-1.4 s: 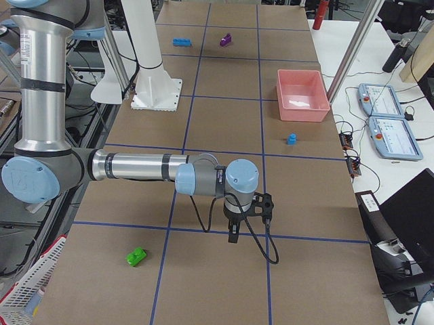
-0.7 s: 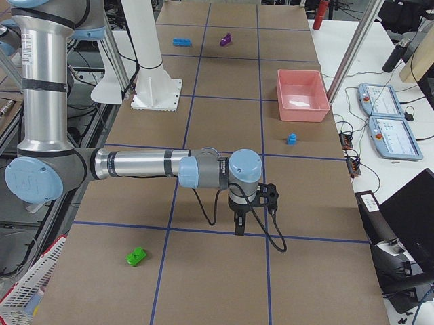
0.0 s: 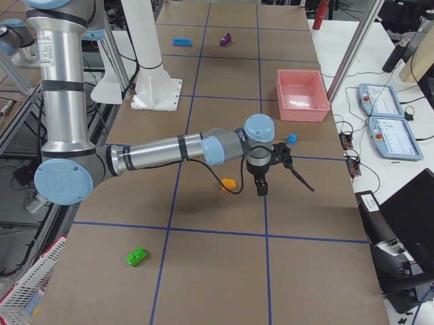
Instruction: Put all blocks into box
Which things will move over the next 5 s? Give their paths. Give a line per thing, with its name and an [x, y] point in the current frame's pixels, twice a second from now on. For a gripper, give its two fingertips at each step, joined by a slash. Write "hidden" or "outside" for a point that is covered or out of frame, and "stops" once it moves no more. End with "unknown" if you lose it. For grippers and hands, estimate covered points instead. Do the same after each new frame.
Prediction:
orange block: [229, 184] [229, 184] [229, 184] [229, 184] [229, 184] [229, 184] [231, 181] [241, 166] [252, 150] [263, 133] [274, 114]
robot's left gripper: outside outside outside outside outside outside outside outside [245, 4]/[240, 8] [237, 13]/[232, 17] [231, 13]/[232, 19]
robot's right gripper: [254, 174]/[260, 194] [249, 162]/[256, 179] [240, 160]/[245, 177] [233, 169]/[238, 185] [224, 174]/[228, 190] [220, 177]/[223, 193] [222, 182]/[223, 189] [227, 174]/[228, 181] [240, 153]/[240, 160] [252, 133]/[252, 140] [265, 111]/[265, 118]

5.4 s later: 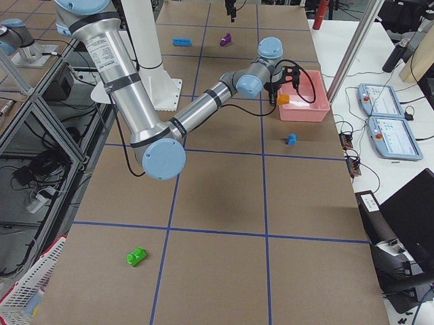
orange block: [283, 100] [290, 90] [298, 81] [305, 73] [307, 73] [309, 73] [311, 73] [313, 78] [311, 81] [306, 102] [306, 102]
purple block: [226, 40] [226, 40] [226, 40] [226, 40] [224, 39] [223, 39] [221, 38] [222, 34] [225, 32] [233, 32] [244, 32]
robot's left gripper: [227, 17]/[231, 23] [224, 28]/[229, 35] [224, 35]/[229, 41] [224, 36]/[230, 43] [224, 36]/[229, 43] [224, 39]/[227, 43] [221, 39]/[223, 41] [220, 35]/[223, 38] [225, 34]/[227, 35] [232, 34]/[234, 35] [241, 30]/[244, 31]
robot's right gripper: [274, 99]/[274, 106] [285, 86]/[285, 92] [292, 78]/[293, 84] [296, 75]/[297, 80] [297, 74]/[297, 80] [299, 73]/[300, 79] [304, 75]/[304, 81] [306, 80]/[307, 85] [304, 83]/[305, 88] [304, 80]/[306, 90] [306, 80]/[307, 94]

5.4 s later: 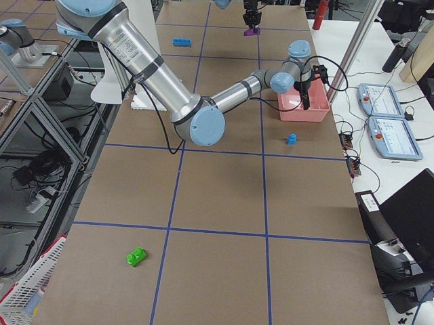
purple block: [252, 32] [266, 46] [280, 59] [293, 73] [294, 82] [294, 90] [294, 95] stops
robot's left gripper: [251, 34]/[254, 34] [268, 47]/[272, 46] [283, 62]/[287, 62] [292, 73]/[297, 73] [293, 76]/[298, 76] [292, 78]/[298, 78] [289, 76]/[301, 76] [281, 68]/[294, 70] [255, 46]/[265, 51] [237, 34]/[242, 41] [227, 28]/[229, 37]
robot's right gripper: [302, 94]/[306, 108] [298, 109]/[304, 123] [294, 118]/[302, 131] [293, 127]/[301, 140] [292, 129]/[299, 142] [290, 130]/[297, 142] [291, 132]/[298, 144] [294, 137]/[297, 141] [296, 130]/[299, 135] [305, 118]/[308, 123] [311, 92]/[313, 98]

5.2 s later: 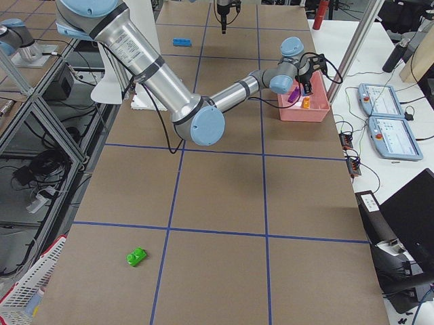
robot's left gripper: [222, 25]/[223, 35] [213, 21]/[211, 30] [201, 26]/[199, 34] [194, 31]/[192, 39] [191, 30]/[189, 37] [184, 33]/[182, 41] [182, 37]/[179, 44] [181, 39]/[179, 46] [180, 41]/[177, 47] stops
robot's right gripper: [310, 88]/[311, 94] [306, 87]/[307, 92] [305, 86]/[306, 93] [305, 76]/[308, 89] [301, 76]/[304, 90] [294, 85]/[296, 100] [279, 93]/[281, 109] [271, 103]/[273, 119] [263, 113]/[266, 130] [262, 116]/[265, 134] [256, 122]/[259, 140]

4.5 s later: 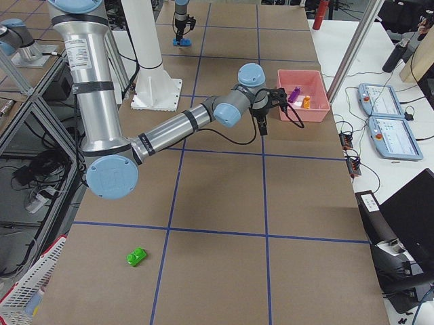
long blue block: [182, 42] [181, 42] [182, 43] [186, 45] [191, 46] [197, 47] [204, 48] [208, 52] [211, 53] [214, 54] [222, 54]
robot's left gripper: [180, 41]/[178, 46] [179, 43]/[178, 46] [178, 43]/[177, 45] [183, 45]/[183, 46] [187, 49]/[188, 49] [194, 49]/[194, 48] [201, 52]/[202, 51] [205, 55]/[206, 54] [206, 57]/[207, 57] [209, 59]/[210, 58] [222, 56]/[223, 54]
robot's right gripper: [262, 116]/[265, 133] [256, 122]/[259, 140] [246, 142]/[250, 162] [237, 158]/[242, 178] [220, 179]/[222, 201] [193, 205]/[196, 227] [170, 218]/[174, 239] [152, 233]/[158, 254] [146, 239]/[153, 260] [142, 237]/[149, 257] [136, 242]/[143, 261]

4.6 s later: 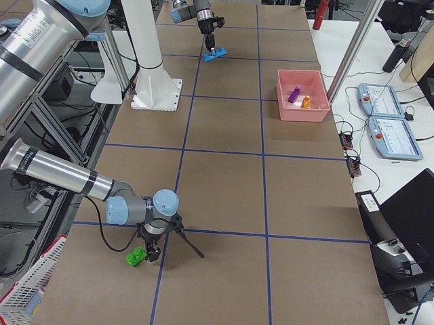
long blue block: [215, 54] [225, 55] [234, 55] [258, 63] [281, 72] [294, 75] [291, 82] [285, 90] stops
green block: [136, 257] [136, 257] [136, 257] [143, 263] [150, 269] [178, 262] [206, 244] [233, 222] [265, 177] [284, 136] [295, 103]
robot's left gripper: [212, 58]/[213, 57] [225, 55]/[226, 54] [231, 59]/[232, 57] [245, 69]/[248, 68] [277, 76]/[281, 74] [293, 78]/[298, 76] [288, 80]/[300, 76] [289, 72]/[304, 68] [288, 55]/[301, 55] [284, 40]/[292, 45] [272, 32]/[275, 39]
robot's right gripper: [140, 237]/[148, 258] [135, 245]/[141, 260] [138, 251]/[141, 258] [133, 252]/[136, 260] [151, 262]/[154, 270] [179, 255]/[182, 262] [202, 243]/[205, 250] [230, 219]/[235, 225] [267, 172]/[272, 179] [289, 120]/[292, 126] [299, 78]/[301, 83]

